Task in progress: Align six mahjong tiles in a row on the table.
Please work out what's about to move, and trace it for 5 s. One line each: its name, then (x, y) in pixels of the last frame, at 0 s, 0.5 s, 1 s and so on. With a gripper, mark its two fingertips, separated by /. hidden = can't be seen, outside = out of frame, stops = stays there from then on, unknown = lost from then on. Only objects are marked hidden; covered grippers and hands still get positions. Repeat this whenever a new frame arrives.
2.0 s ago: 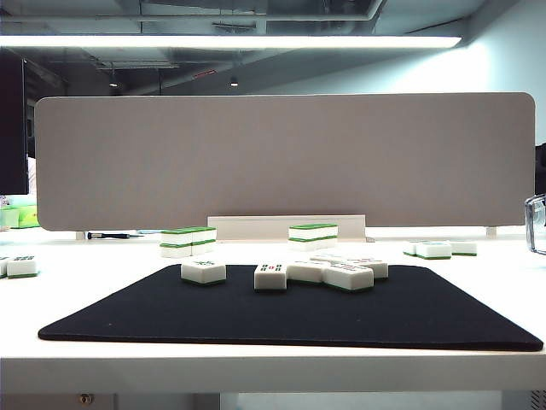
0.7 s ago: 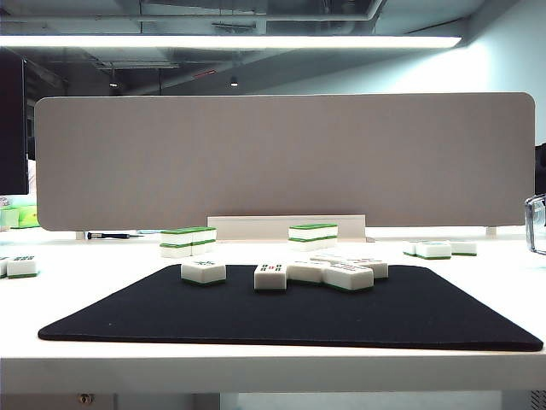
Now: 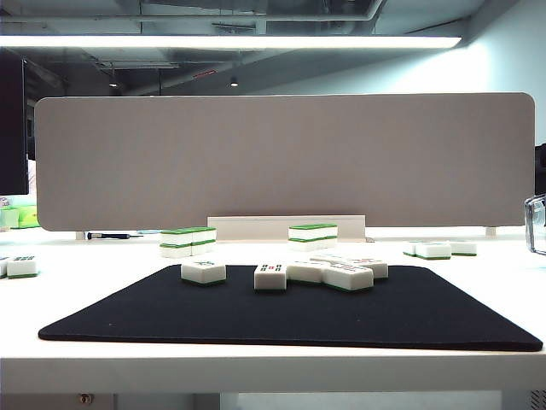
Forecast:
white and green mahjong tile with bird pattern: (203, 272) (203, 272) (203, 272) (203, 272) (203, 272) (203, 272) (203, 272) (200, 268) (192, 248) (197, 260) (195, 278)
robot's left gripper: outside outside outside (70, 44)/(74, 41) (167, 105)/(172, 103) (170, 174)/(188, 169) (192, 248)/(217, 255) (191, 280)/(213, 289) (187, 253)/(195, 259) (199, 281)/(191, 290) (247, 251)/(241, 265)

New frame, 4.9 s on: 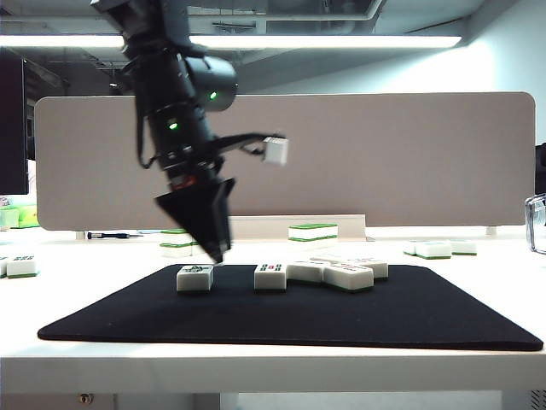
white and green mahjong tile with bamboo pattern: (270, 277) (270, 277) (261, 274) (343, 262) (344, 290) stops
white and green mahjong tile: (308, 272) (308, 272) (307, 272) (307, 272) (307, 272) (307, 272) (307, 272) (300, 271) (270, 247) (218, 264) (231, 275)
robot's left gripper: (230, 253)/(222, 266) (283, 264)/(280, 283) (273, 268)/(272, 281) (349, 260)/(361, 265) (345, 284)/(369, 295) (302, 243)/(339, 248) (294, 264)/(335, 268) (294, 274)/(320, 277) (268, 241)/(287, 249) (225, 263)/(227, 272) (233, 276)/(235, 285)

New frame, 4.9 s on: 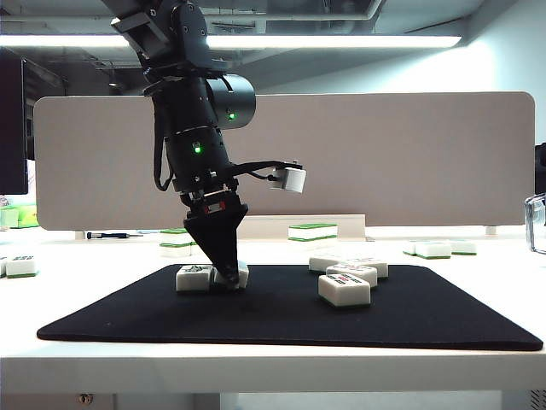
white and green mahjong tile: (329, 264) (329, 264) (329, 264) (329, 264) (328, 264) (327, 263) (326, 263) (326, 263) (326, 263) (325, 263) (319, 249)
robot's left gripper: (235, 276)/(237, 285) (229, 274)/(232, 287) (322, 220)/(350, 219) (318, 247)/(352, 248) (314, 261)/(349, 263) (316, 265)/(344, 267) (320, 220)/(336, 221) (314, 249)/(351, 252) (319, 250)/(355, 253) (318, 263)/(344, 266) (316, 254)/(337, 256)

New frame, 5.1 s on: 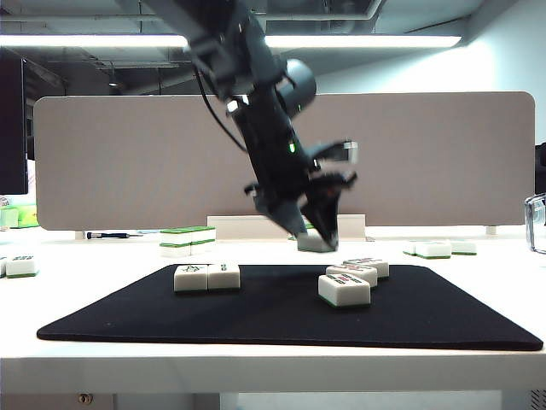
white and green mahjong tile with bird pattern: (191, 278) (191, 278) (191, 278) (190, 278) (188, 278) (188, 278) (188, 278) (188, 278) (184, 279) (183, 279) (178, 280)
white and green mahjong tile with bamboo pattern: (344, 290) (344, 290) (344, 290) (344, 290) (344, 290) (344, 290) (328, 280) (304, 265) (284, 263) (278, 267) (267, 268)
white and green mahjong tile: (224, 277) (224, 277) (223, 277) (222, 277) (221, 277) (220, 277) (220, 277) (220, 277) (218, 277) (217, 277) (212, 278)
white and green mahjong tile: (317, 242) (280, 245) (263, 264) (256, 272) (253, 274) (252, 274) (252, 274) (252, 274) (249, 274) (248, 274) (243, 274)
robot's left gripper: (314, 242)/(335, 245) (278, 241)/(287, 247) (265, 265)/(271, 269) (255, 276)/(261, 282) (254, 266)/(266, 272) (339, 256)/(360, 260) (345, 298)/(363, 303) (308, 269)/(320, 278) (273, 261)/(285, 267) (277, 269)/(289, 275) (264, 270)/(277, 276)

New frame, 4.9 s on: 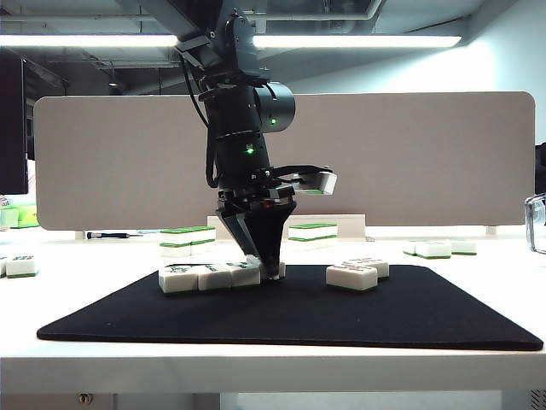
white and green mahjong tile: (352, 277) (352, 277) (349, 277) (346, 276) (308, 270) (291, 268) (286, 268) stops
white and green mahjong tile: (366, 269) (366, 269) (366, 269) (366, 269) (366, 269) (366, 269) (366, 269) (366, 269) (366, 269) (357, 267) (336, 264)
robot's left gripper: (263, 270)/(275, 276) (284, 254)/(305, 259) (338, 274)/(370, 277) (345, 273)/(366, 275) (303, 264)/(320, 270) (289, 263)/(304, 269) (285, 256)/(309, 266) (331, 241)/(360, 249) (349, 269)/(380, 274) (344, 267)/(365, 266) (329, 269)/(353, 263)

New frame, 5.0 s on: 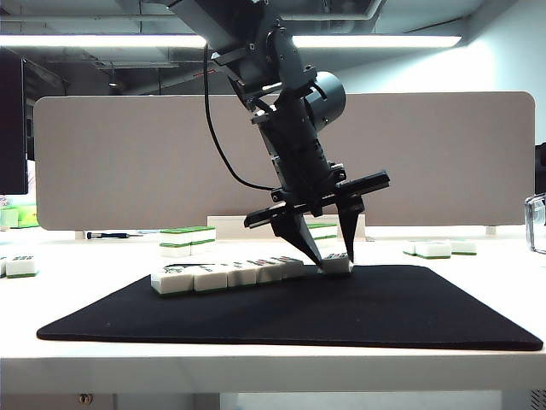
white and green mahjong tile: (336, 264) (342, 265) (344, 266) (344, 266) (344, 266) (343, 266) (332, 263) (318, 263) (309, 266) stops
robot's left gripper: (329, 269)/(353, 263) (333, 265)/(378, 250) (323, 206)/(354, 210) (338, 237)/(348, 252) (345, 242)/(356, 257) (340, 255)/(350, 269) (332, 255)/(347, 263) (310, 261)/(328, 267) (296, 264)/(313, 271) (284, 272)/(302, 281) (291, 246)/(313, 253)

